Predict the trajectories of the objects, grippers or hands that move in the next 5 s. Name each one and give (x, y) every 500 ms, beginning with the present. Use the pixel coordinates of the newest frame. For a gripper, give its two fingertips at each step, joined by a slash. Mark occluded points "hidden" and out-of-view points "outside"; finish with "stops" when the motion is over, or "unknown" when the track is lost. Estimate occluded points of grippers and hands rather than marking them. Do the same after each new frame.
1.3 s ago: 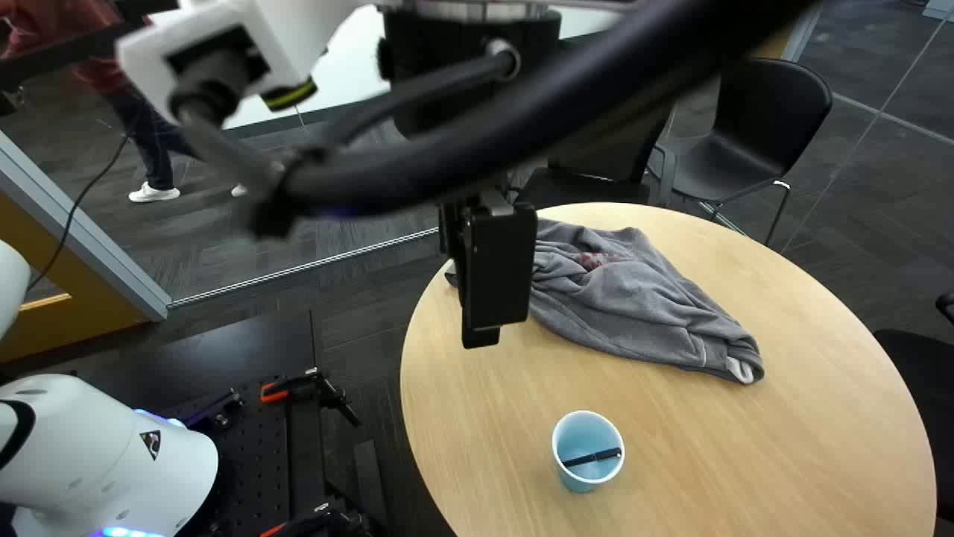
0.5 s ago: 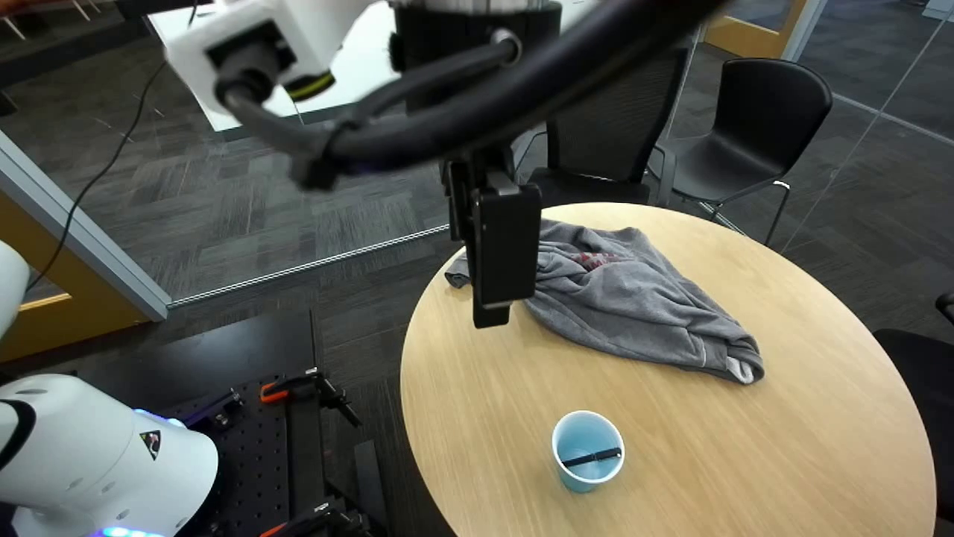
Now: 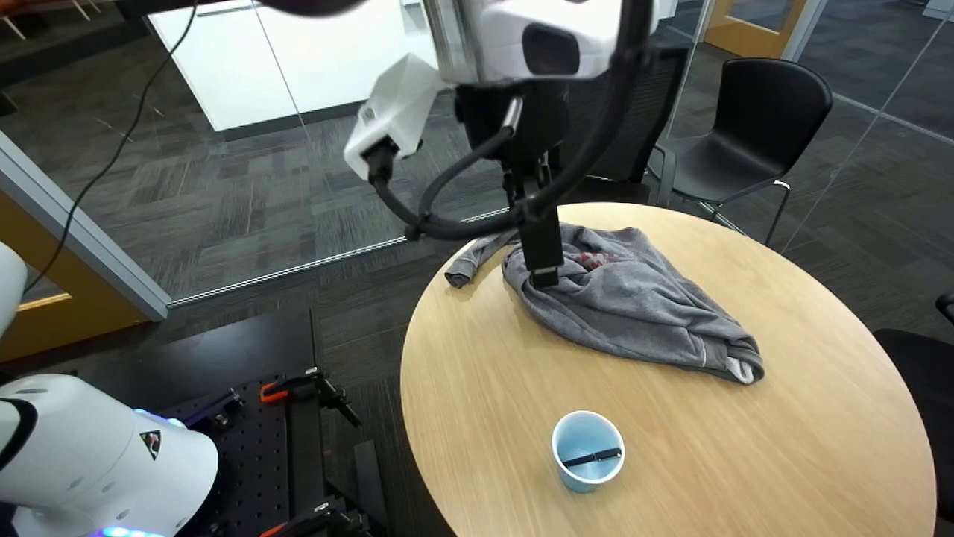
gripper: (549, 280)/(533, 222) (580, 336)/(572, 273) (612, 394)/(598, 327) (619, 421)/(602, 356) (614, 424)/(598, 360) (591, 438)/(577, 376) (581, 457)/(567, 394) (597, 466)/(580, 399) (584, 449)/(573, 403) (576, 442)/(569, 409) (587, 432)/(580, 398)

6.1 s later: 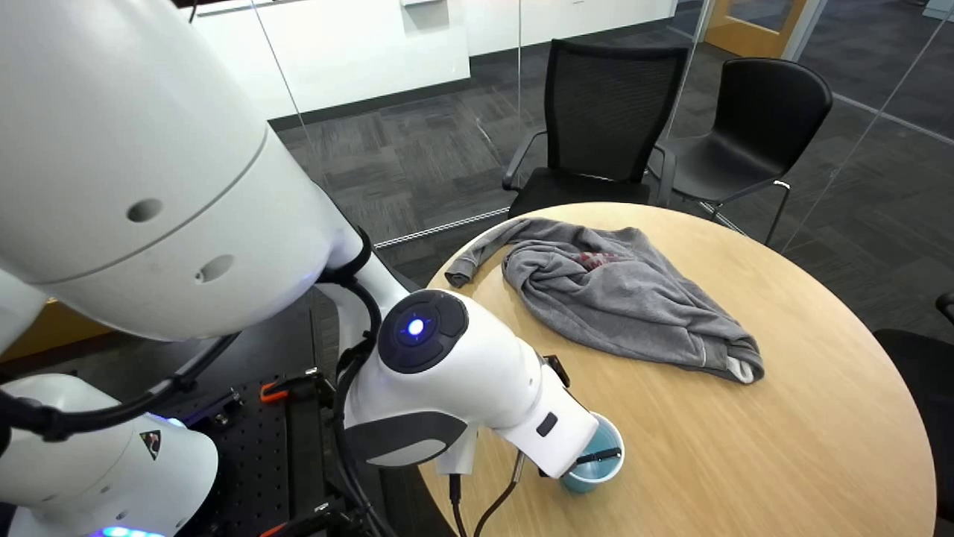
black pen: (592, 458) (592, 458) (592, 458) hidden hidden hidden hidden hidden (605, 450) (630, 416) (617, 359)
gripper: (577, 448)/(573, 411) (578, 450)/(574, 413) (588, 462)/(584, 424) (603, 465)/(598, 428) (604, 461)/(599, 426) (604, 460)/(602, 442) (604, 455)/(603, 446) (601, 453)/(600, 443) (595, 453)/(594, 443) (650, 416)/(647, 404) (635, 344)/(632, 335)

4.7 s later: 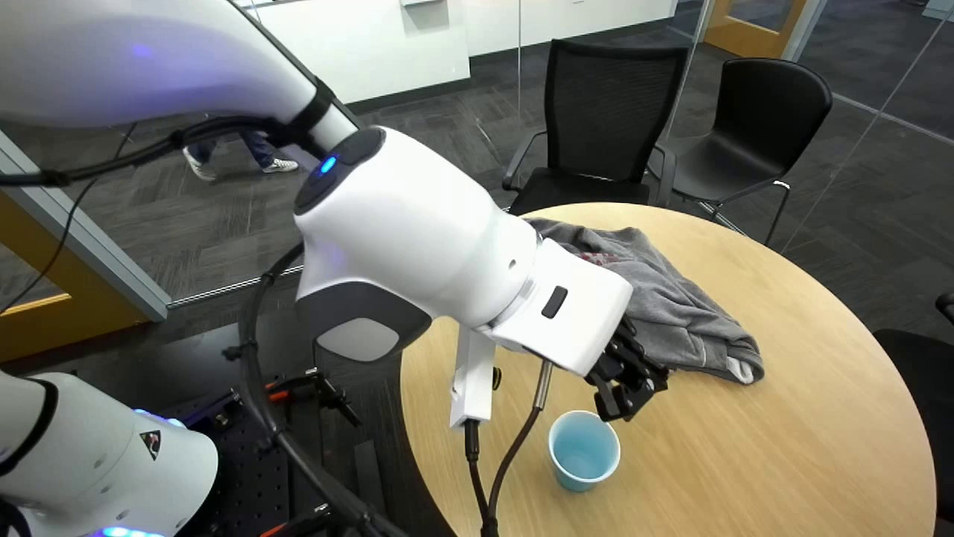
black pen: (644, 397) (603, 339) (558, 321) (511, 305) (505, 303) (495, 305) (487, 310) (498, 321) (499, 331) (496, 339) (497, 342)
gripper: (659, 390)/(655, 378) (616, 329)/(612, 320) (564, 304)/(560, 298) (525, 282)/(519, 278) (516, 279)/(510, 277) (503, 276)/(497, 274) (491, 283)/(484, 282) (503, 295)/(496, 295) (502, 304)/(496, 305) (500, 313)/(494, 313) (505, 315)/(486, 315)

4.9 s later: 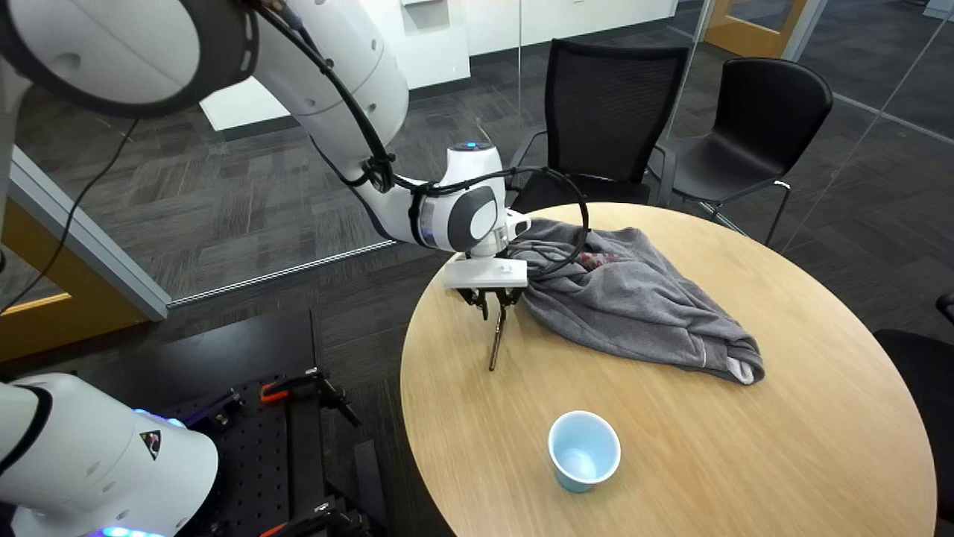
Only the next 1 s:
gripper: (503, 315)/(488, 315) (517, 302)/(478, 304) (522, 263)/(478, 269)

